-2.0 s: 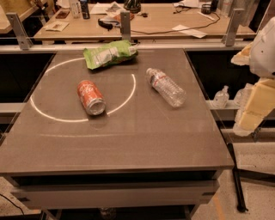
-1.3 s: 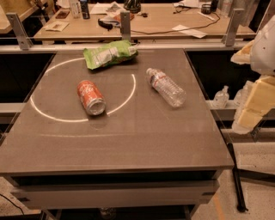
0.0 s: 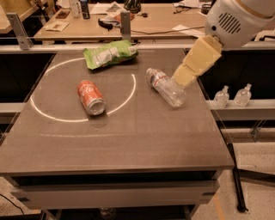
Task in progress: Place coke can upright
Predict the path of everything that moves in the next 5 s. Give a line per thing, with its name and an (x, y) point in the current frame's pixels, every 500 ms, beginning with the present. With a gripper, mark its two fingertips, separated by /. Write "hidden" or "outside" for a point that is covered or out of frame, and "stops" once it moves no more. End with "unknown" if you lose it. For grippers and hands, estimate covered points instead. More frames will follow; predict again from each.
robot gripper: (173, 87)/(206, 54) (150, 80)/(186, 51) (136, 76)/(177, 50) (131, 79)/(176, 53) (117, 89)/(168, 65) (100, 97)/(156, 76) (85, 96)/(142, 79) (75, 94)/(133, 78) (67, 93)/(125, 79) (62, 95)/(118, 82) (62, 100)/(116, 85)

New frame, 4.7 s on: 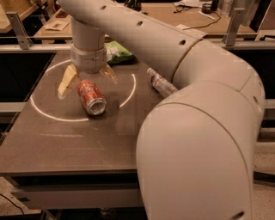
red coke can: (92, 98) (92, 98) (92, 98) (92, 98) (92, 98) (91, 89) (91, 79) (87, 69) (87, 67) (86, 66) (83, 64)
robot gripper: (61, 97)/(116, 82) (62, 101)/(116, 87) (67, 104)/(113, 90) (74, 105)/(108, 93) (81, 107)/(103, 95) (80, 96)/(101, 85) (79, 86)/(98, 75) (75, 76)/(92, 67) (75, 76)/(91, 65) (74, 75)/(89, 63) (70, 72)/(86, 60)

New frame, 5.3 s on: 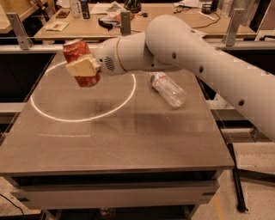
red coke can: (82, 63) (82, 68) (83, 76) (84, 85) (85, 91) (88, 95) (92, 99) (93, 100) stops
clear plastic water bottle: (167, 88) (167, 87) (167, 86) (167, 84) (168, 82) (168, 82) (168, 81) stops
robot gripper: (68, 70)/(83, 57) (69, 74)/(86, 59) (70, 82)/(87, 68) (70, 91)/(87, 76) (71, 96)/(90, 82) (75, 99)/(94, 85) (78, 104)/(98, 89) (80, 106)/(100, 90) (81, 108)/(100, 91) (79, 115)/(102, 89) (80, 127)/(110, 81)

